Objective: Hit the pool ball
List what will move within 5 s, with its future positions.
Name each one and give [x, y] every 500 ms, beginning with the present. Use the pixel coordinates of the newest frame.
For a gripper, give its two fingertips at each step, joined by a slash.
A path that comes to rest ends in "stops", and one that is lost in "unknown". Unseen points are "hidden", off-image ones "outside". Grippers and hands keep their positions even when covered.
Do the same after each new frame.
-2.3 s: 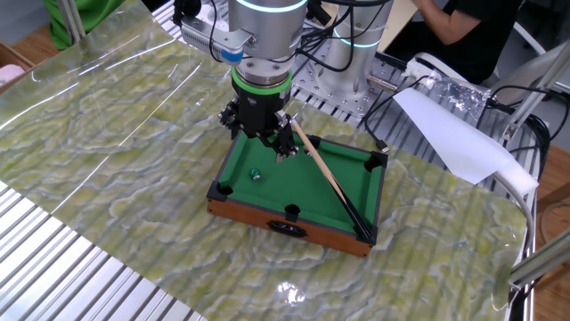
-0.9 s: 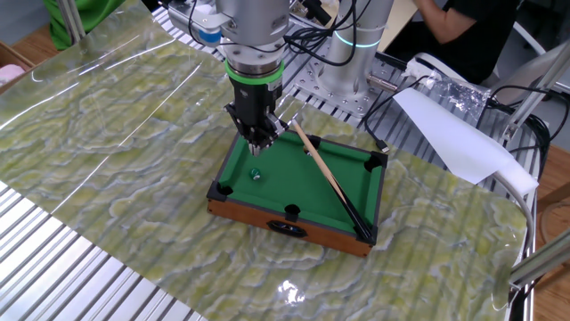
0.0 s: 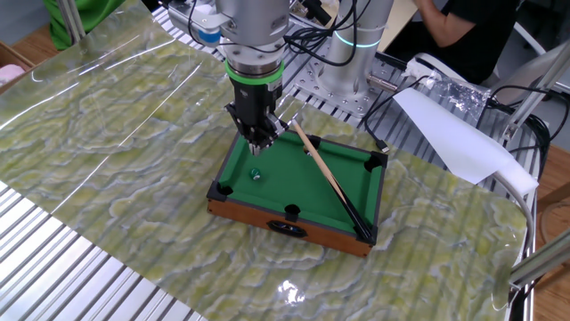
gripper: [257, 154]/[257, 154] [257, 154]/[257, 154] [257, 154]/[257, 154] [258, 153]/[258, 153] [258, 153]/[258, 153] [258, 153]/[258, 153] [259, 153]/[259, 153] [259, 154]/[259, 154] [263, 152]/[263, 152] [281, 145]/[281, 145] [298, 136]/[298, 136]

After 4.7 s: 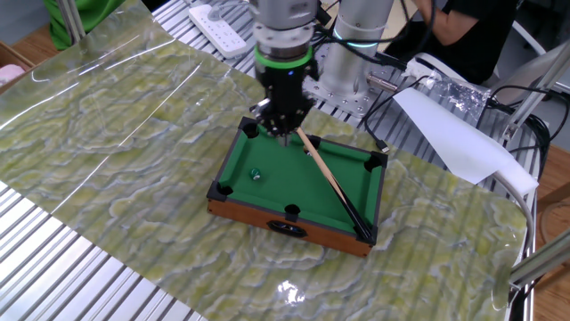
gripper: [288, 142]/[288, 142] [304, 136]/[304, 136] [320, 133]/[320, 133] [327, 139]/[327, 139] [328, 142]/[328, 142] [328, 143]/[328, 143] [328, 143]/[328, 143] [327, 149]/[327, 149] stops

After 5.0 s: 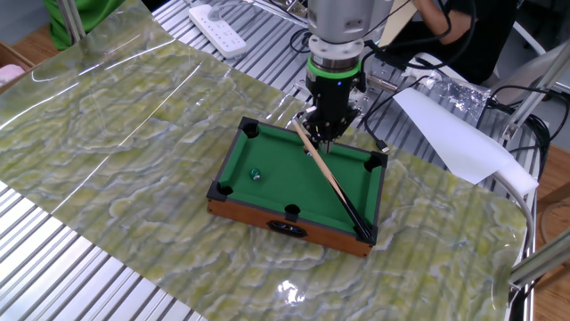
gripper: [327, 150]/[327, 150] [327, 149]/[327, 149] [327, 149]/[327, 149] [327, 150]/[327, 150] [328, 150]/[328, 150] [330, 155]/[330, 155] [331, 164]/[331, 164] [332, 176]/[332, 176] [332, 183]/[332, 183] [329, 194]/[329, 194] [325, 203]/[325, 203]

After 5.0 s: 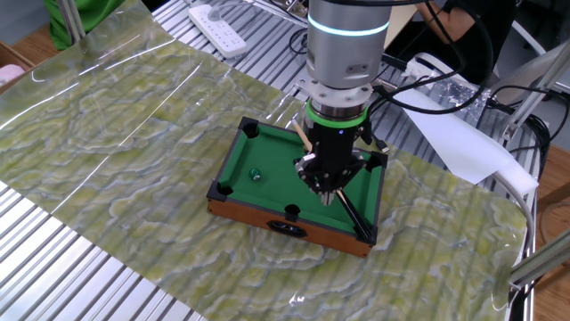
gripper: [325, 203]/[325, 203] [325, 204]/[325, 204] [327, 200]/[327, 200] [327, 202]/[327, 202] [327, 201]/[327, 201] [327, 200]/[327, 200] [326, 202]/[326, 202] [327, 203]/[327, 203] [340, 200]/[340, 200] [352, 201]/[352, 201] [361, 198]/[367, 197]

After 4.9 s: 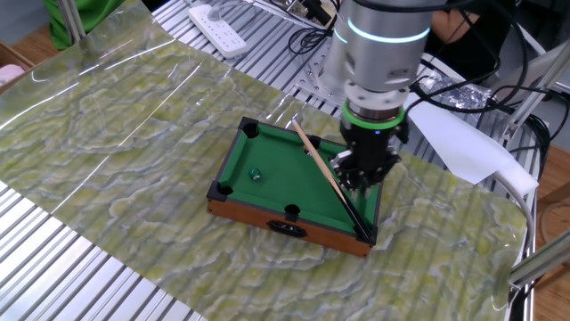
gripper: [362, 198]/[362, 198] [363, 197]/[373, 194] [361, 202]/[371, 200] [360, 202]/[368, 200] [356, 208]/[365, 206] [351, 211]/[369, 207] [352, 213]/[361, 211] [347, 214]/[365, 210] stops

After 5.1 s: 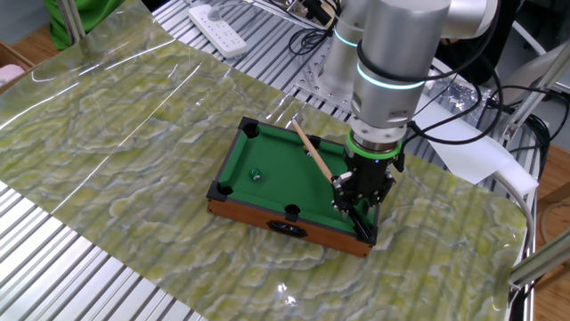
wooden pool cue with black handle: [334, 182] [340, 179] [344, 172] [348, 165] [349, 155] [348, 146] [347, 138] [346, 130] [339, 133] [335, 144] [337, 151]
gripper: [348, 218]/[366, 215] [353, 216]/[360, 214] [356, 211]/[363, 209] [364, 196]/[370, 193] [373, 185]/[379, 183] [374, 173]/[380, 170] [383, 165]/[387, 161] [390, 154]/[392, 149] [391, 149]/[391, 143] [392, 145]/[390, 139] [393, 137]/[388, 131]

